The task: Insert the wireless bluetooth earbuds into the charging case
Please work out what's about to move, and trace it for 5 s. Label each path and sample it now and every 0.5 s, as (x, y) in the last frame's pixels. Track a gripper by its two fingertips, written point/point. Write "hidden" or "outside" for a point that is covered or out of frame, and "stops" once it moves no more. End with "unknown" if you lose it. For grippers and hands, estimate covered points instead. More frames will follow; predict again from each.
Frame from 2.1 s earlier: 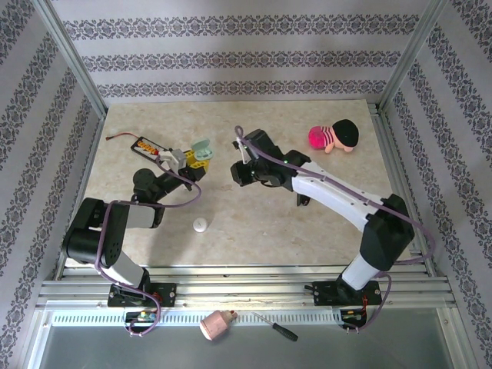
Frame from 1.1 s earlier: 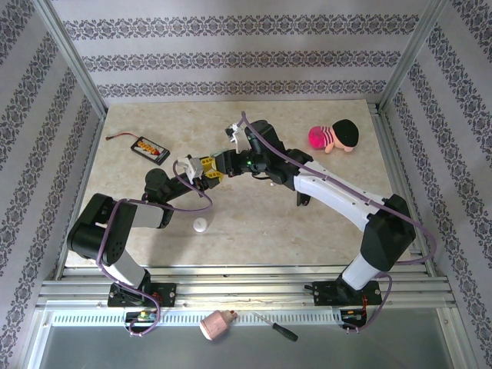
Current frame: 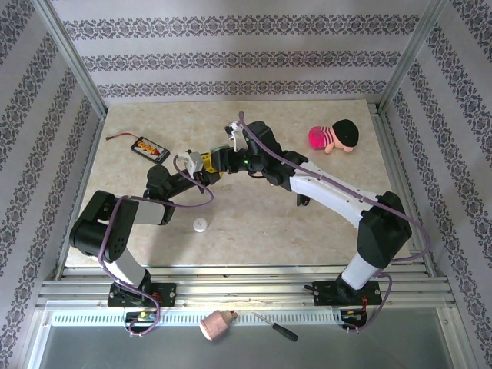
mint green charging case: (220, 154) (220, 153) (221, 161) (216, 158) (219, 148) (222, 151) (237, 154) (244, 155) (248, 152) stops
robot's left gripper: (219, 158)/(223, 164) (219, 157)/(223, 164) (219, 161)/(223, 169) (216, 156)/(221, 163) (216, 147)/(221, 154) (223, 150)/(228, 157) (212, 148)/(230, 170) (196, 164)/(218, 178) (190, 178)/(214, 185) (178, 184)/(201, 178) (164, 181)/(186, 170)
robot's right gripper: (212, 158)/(219, 157) (216, 161)/(229, 157) (219, 146)/(238, 143) (221, 152)/(239, 150) (226, 149)/(234, 157) (227, 149)/(227, 152) (246, 149)/(249, 151) (242, 152)/(246, 154) (248, 148)/(259, 152) (243, 176)/(263, 172) (212, 231)/(224, 211)

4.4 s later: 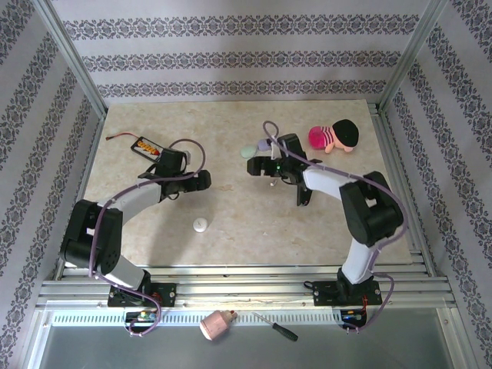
white round charging case: (200, 224) (200, 224) (200, 224) (202, 223) (204, 221) hidden hidden (225, 189) (227, 184) (229, 176) (230, 172)
robot's left gripper: (182, 183)/(206, 180) (166, 183)/(188, 172) (160, 185)/(181, 173) (161, 187)/(182, 175) (161, 186)/(182, 175) (171, 181)/(191, 173) (208, 186)/(218, 186) (224, 191)/(226, 192) (226, 188)/(227, 189) (227, 174)/(228, 177) (229, 174)/(230, 178)
robot's right gripper: (249, 166)/(269, 166) (218, 224)/(232, 206) (198, 232)/(207, 210) (199, 230)/(204, 214) (202, 225)/(206, 215) (217, 221)/(219, 211) (225, 195)/(229, 184) (225, 196)/(228, 184) (227, 200)/(233, 179) (236, 181)/(239, 170) (234, 173)/(235, 170)

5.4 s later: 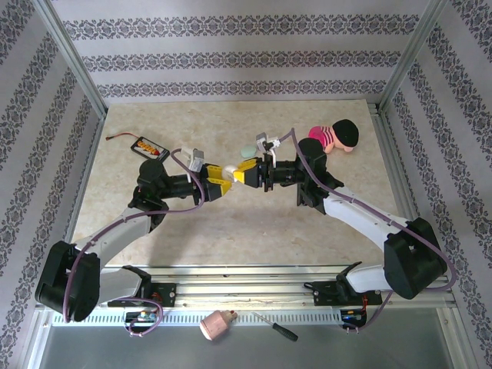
white round charging case: (230, 173) (229, 180) (228, 187) (230, 188) (231, 188) (232, 189) (233, 189) stops
robot's left gripper: (229, 174)/(231, 183) (228, 181)/(230, 192) (233, 191)/(234, 199) stops
robot's right gripper: (235, 174)/(235, 171) (236, 180)/(236, 178) (232, 190)/(232, 188) (232, 190)/(233, 188) (236, 188)/(237, 186) (237, 189)/(237, 188) (237, 190)/(240, 180) (241, 177)/(249, 166) (272, 154)/(286, 150) (269, 172)/(284, 173) (262, 173)/(276, 173)

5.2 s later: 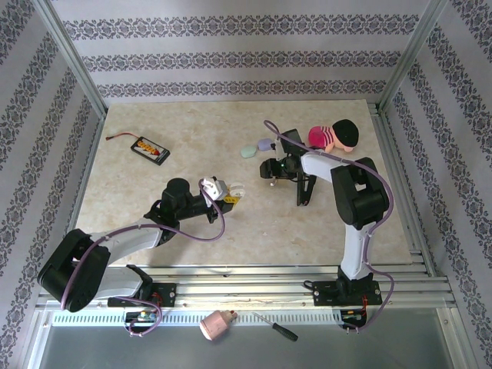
white round charging case: (236, 191) (234, 191) (231, 190) (233, 194) (235, 198) (235, 198) (236, 196) (236, 194) (238, 179) (237, 169) (236, 167)
white earbud: (274, 183) hidden (273, 188) (272, 188) (272, 187) (271, 187) (269, 184) (267, 181) hidden (237, 165) (236, 165)
robot's left gripper: (236, 194)/(238, 198) (233, 192)/(235, 196) (231, 192)/(233, 196) (233, 197)/(235, 201) (234, 199)/(235, 203) (234, 200)/(235, 204) (234, 200)/(235, 204) (235, 196)/(236, 200) (238, 181)/(240, 185) (238, 171)/(240, 174) (238, 170)/(240, 173)
robot's right gripper: (263, 174)/(275, 174) (265, 186)/(276, 187) (267, 186)/(280, 186) (266, 181)/(275, 179) (268, 185)/(275, 182) (269, 187)/(274, 184) (269, 188)/(273, 186) (265, 180)/(268, 179) (248, 161)/(250, 160) (239, 162)/(241, 162) (240, 163)/(242, 162)

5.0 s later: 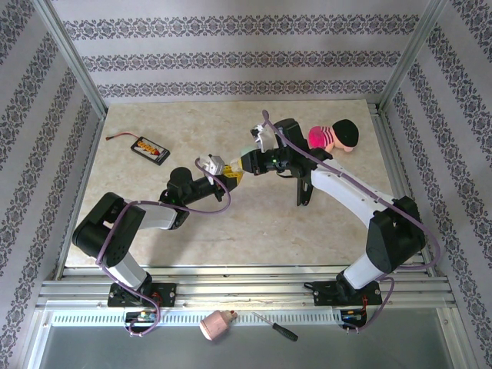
white round charging case: (236, 167) (236, 165) (236, 164) (234, 161) (219, 150) (182, 144) (158, 140) (155, 140) (151, 139) (150, 140) (157, 140)
white earbud: (236, 165) (236, 164) (236, 164) (234, 162) (220, 149) (183, 143) (159, 140) (155, 140) (152, 139) (151, 140) (158, 140)
robot's left gripper: (238, 170)/(240, 173) (237, 168)/(239, 170) (237, 167)/(239, 170) (237, 165)/(239, 168) (223, 155)/(225, 157) (179, 144)/(183, 145) (158, 143)/(162, 143) (159, 143)/(162, 143) (154, 143)/(157, 143) stops
robot's right gripper: (240, 163)/(242, 162) (240, 162)/(241, 161) (240, 161)/(243, 160) (238, 161)/(247, 159) (242, 163)/(255, 160) (218, 184)/(231, 175) (192, 193)/(201, 184) (184, 188)/(192, 181) (184, 186)/(190, 181) (188, 186)/(190, 183) (212, 195)/(215, 192)

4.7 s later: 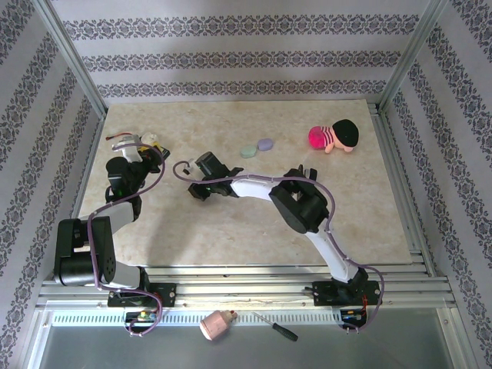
white round charging case: (150, 140) (162, 140) (175, 142) (185, 143) (186, 143) (184, 144) (180, 145) (177, 147) stops
white earbud: (151, 140) (163, 140) (176, 142) (185, 143) (186, 143) (184, 144) (181, 146) (177, 148) stops
robot's left gripper: (152, 145)/(156, 144) (160, 146)/(163, 146) (182, 145)/(186, 146) (187, 147)/(190, 148) (188, 147)/(191, 148) (187, 147)/(190, 148) (186, 147)/(189, 148) (177, 151)/(180, 152) stops
robot's right gripper: (193, 189)/(195, 186) (231, 200)/(234, 197) (244, 207)/(254, 199) (241, 203)/(253, 204) (236, 203)/(244, 206) (236, 199)/(244, 202) (235, 195)/(244, 196) (235, 192)/(246, 189) (232, 190)/(242, 187) (234, 197)/(243, 194) (235, 201)/(243, 197)

